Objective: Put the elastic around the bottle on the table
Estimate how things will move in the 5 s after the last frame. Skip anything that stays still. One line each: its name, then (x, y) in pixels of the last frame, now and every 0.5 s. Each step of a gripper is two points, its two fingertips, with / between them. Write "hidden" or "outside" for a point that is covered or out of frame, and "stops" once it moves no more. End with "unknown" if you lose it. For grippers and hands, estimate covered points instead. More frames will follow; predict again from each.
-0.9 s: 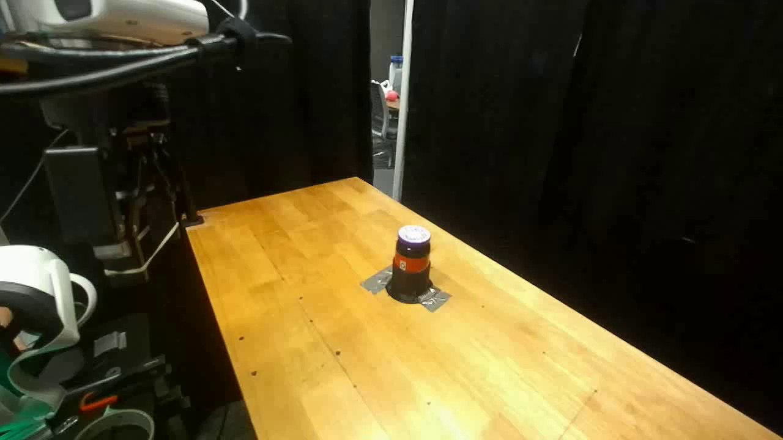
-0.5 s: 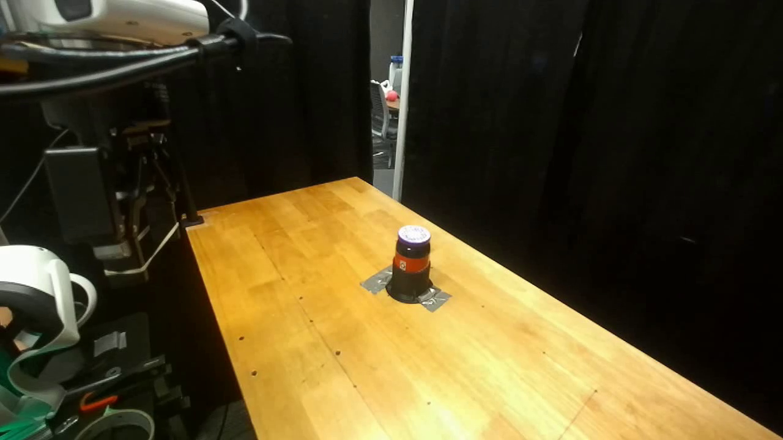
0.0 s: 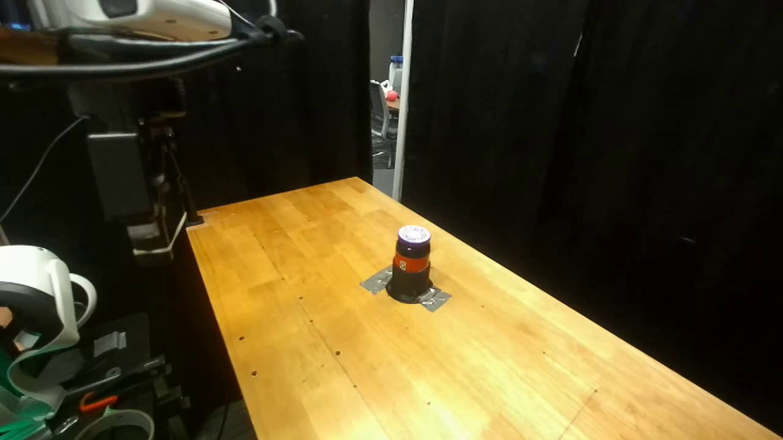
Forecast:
elastic band: (161, 237) (242, 206) (301, 208) (358, 211) (404, 218) (420, 232) (424, 235) (421, 239) (415, 244) (409, 248) (405, 252)
gripper: (160, 263)/(178, 231) (260, 216)/(236, 206) (336, 210)/(309, 204) (394, 214)/(369, 206) (419, 228)/(394, 219) (433, 243)/(408, 233) (437, 246)/(414, 235) (443, 250)/(421, 238) (428, 257)/(406, 242) (415, 260)/(393, 244) (398, 269)/(384, 258)

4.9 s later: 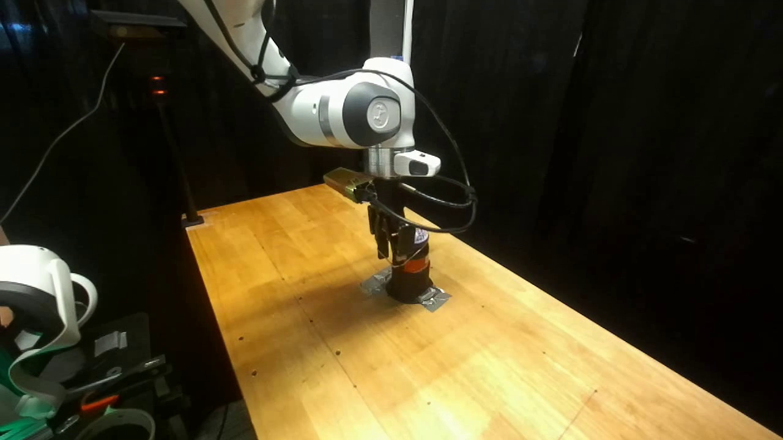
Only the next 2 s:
gripper: (399, 270)/(383, 257) (397, 258)/(394, 256) (395, 245)/(393, 243) (380, 245)/(379, 243) (377, 228)/(376, 226)

